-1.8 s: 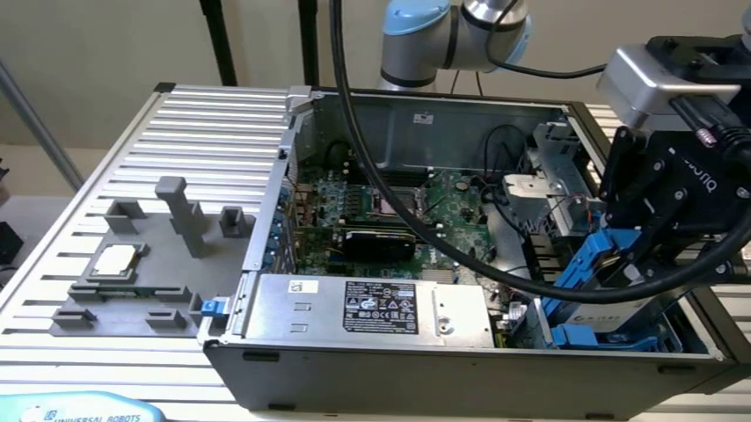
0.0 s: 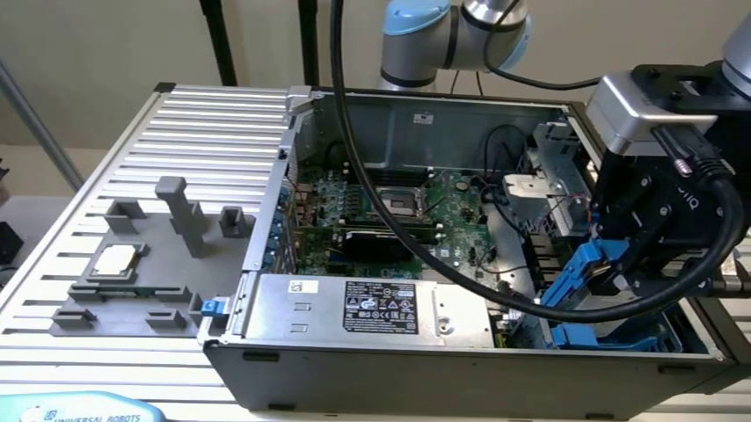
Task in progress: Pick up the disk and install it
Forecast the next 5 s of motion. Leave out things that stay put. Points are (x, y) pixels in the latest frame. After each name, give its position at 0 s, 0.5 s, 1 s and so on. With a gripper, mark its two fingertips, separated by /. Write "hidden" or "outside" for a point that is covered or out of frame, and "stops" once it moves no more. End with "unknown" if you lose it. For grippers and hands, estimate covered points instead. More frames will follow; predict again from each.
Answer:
hard disk in blue caddy: (596, 300) (594, 305) (593, 311) (591, 316) stops
black two-finger gripper: (593, 288)/(588, 270) (594, 286)/(590, 270) (595, 283)/(591, 270) (596, 280)/(593, 270) (597, 278)/(595, 270) (597, 278)/(595, 270) (597, 278)/(595, 270) (597, 277)/(595, 269) (598, 274)/(596, 266) (605, 266)/(603, 258) (619, 261)/(616, 253)

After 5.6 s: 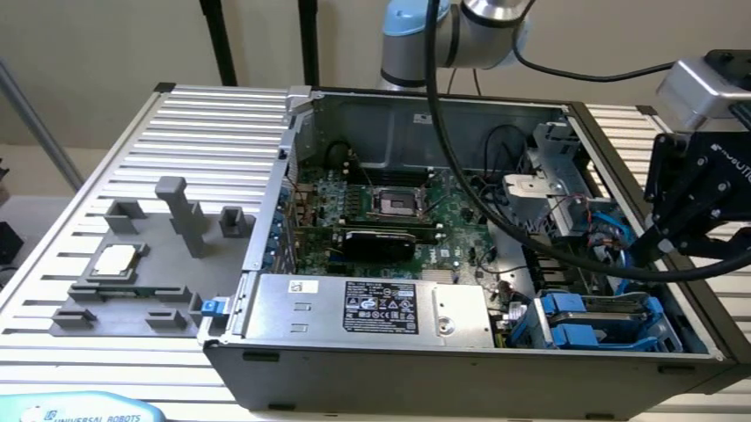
black two-finger gripper: (636, 257)/(632, 249) (652, 252)/(648, 243) (656, 252)/(653, 244) (652, 257)/(649, 249) (640, 259)/(636, 250) (627, 260)/(623, 252) (614, 262)/(610, 254) (623, 263)/(619, 255) (637, 264)/(633, 256) (649, 267)/(644, 258) (654, 279)/(645, 263)

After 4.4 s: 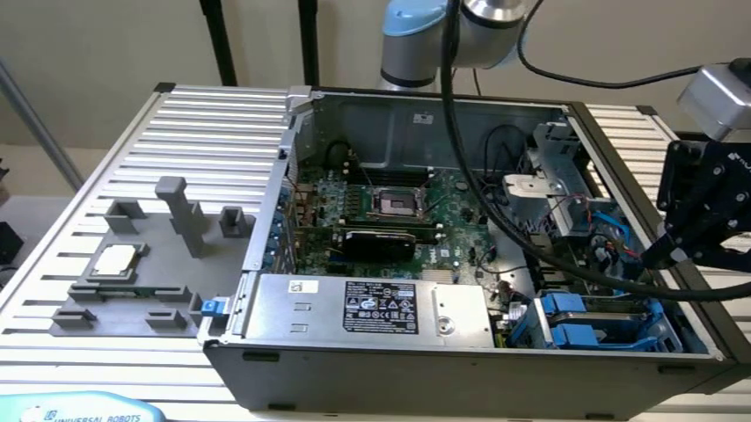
black two-finger gripper: (648, 265)/(644, 257) (653, 277)/(645, 262) (658, 288)/(645, 267) (664, 300)/(645, 272) (669, 312)/(645, 277) (662, 315)/(640, 277) (654, 318)/(635, 278) (650, 319)/(631, 278) (647, 318)/(630, 279) (644, 315)/(628, 280) (637, 306)/(628, 284)

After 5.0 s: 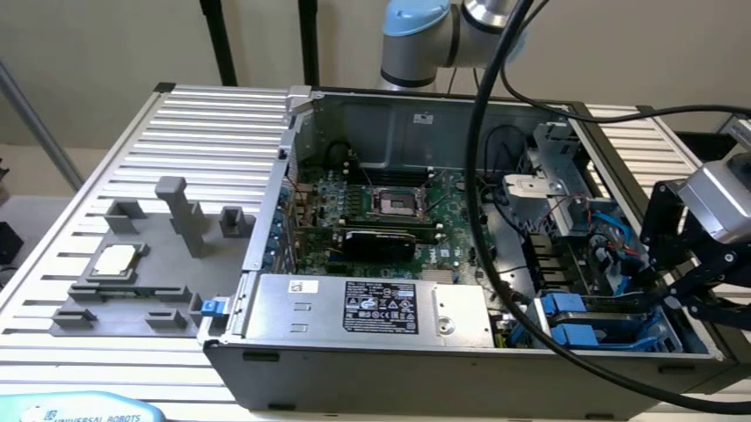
black two-finger gripper: (637, 306)/(628, 284) (632, 300)/(626, 287) (627, 296)/(623, 288) (621, 295)/(617, 286) (615, 293)/(611, 285) (612, 294)/(609, 286) (611, 295)/(608, 287) stops

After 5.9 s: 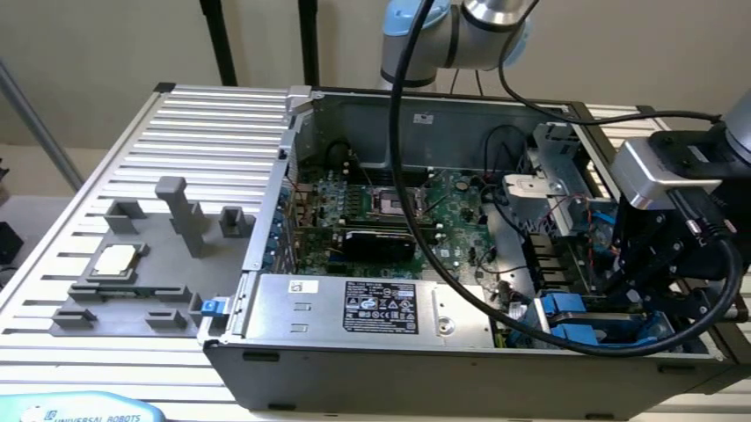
black two-finger gripper: (603, 294)/(601, 286) (602, 294)/(600, 286) (602, 295)/(600, 286) (602, 295)/(600, 287) (601, 296)/(599, 288) (601, 296)/(599, 288) (602, 299)/(599, 291) (607, 298)/(603, 287) (615, 294)/(610, 275) (630, 284)/(621, 261) (641, 274)/(630, 249)

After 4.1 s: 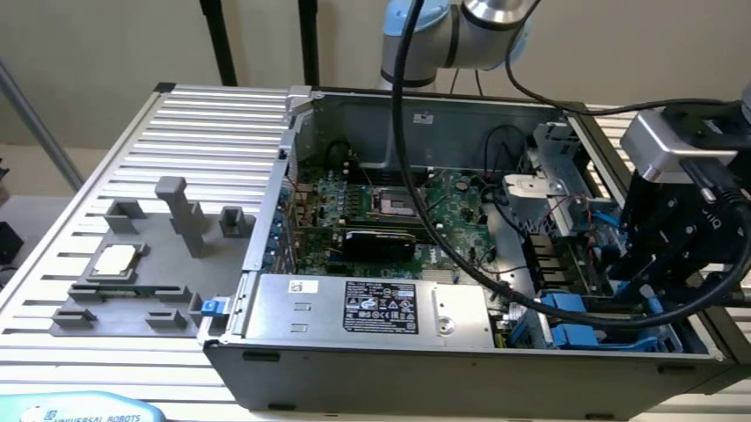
black two-finger gripper: (617, 293)/(611, 273) (633, 281)/(623, 258) (641, 273)/(629, 248) (637, 269)/(626, 244) (631, 266)/(622, 243) (623, 264)/(615, 243) (615, 262)/(609, 243) (607, 261)/(602, 243) (603, 258)/(599, 244) stops

